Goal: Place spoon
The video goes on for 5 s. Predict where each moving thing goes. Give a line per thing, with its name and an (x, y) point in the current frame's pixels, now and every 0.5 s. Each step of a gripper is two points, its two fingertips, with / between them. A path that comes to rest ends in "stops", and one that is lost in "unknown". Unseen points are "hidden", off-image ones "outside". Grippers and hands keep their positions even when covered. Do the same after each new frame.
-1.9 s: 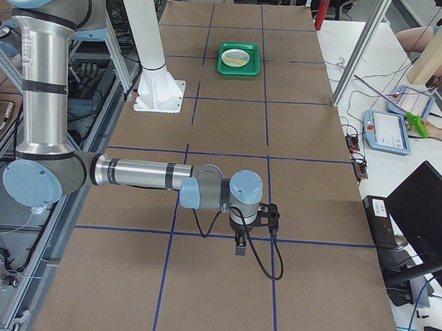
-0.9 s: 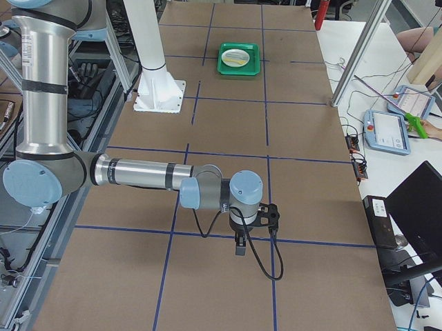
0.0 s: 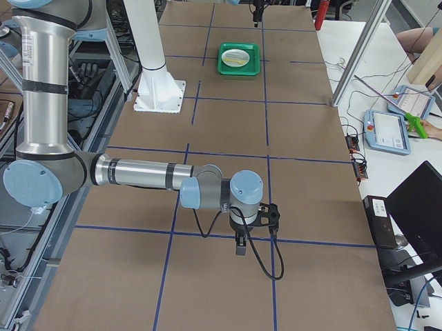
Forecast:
yellow plastic spoon: (235, 61) (235, 61) (235, 61) (235, 61) (235, 61) (235, 61) (236, 62) (237, 64) (238, 65) stops
right gripper: (256, 28)/(256, 26) (245, 46)/(246, 44) (237, 60)/(238, 58) (235, 61)/(236, 59) (234, 62)/(234, 60) (233, 62)/(233, 61) (234, 63)/(234, 62) (236, 65)/(236, 63) (238, 66)/(238, 65) (239, 68)/(239, 67) (242, 63)/(242, 61)

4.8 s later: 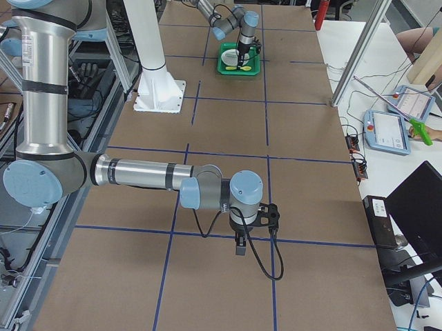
right gripper: (239, 69)/(239, 68) (246, 55)/(246, 54) (254, 41)/(254, 39) (260, 29)/(260, 27) outside outside outside outside outside outside outside

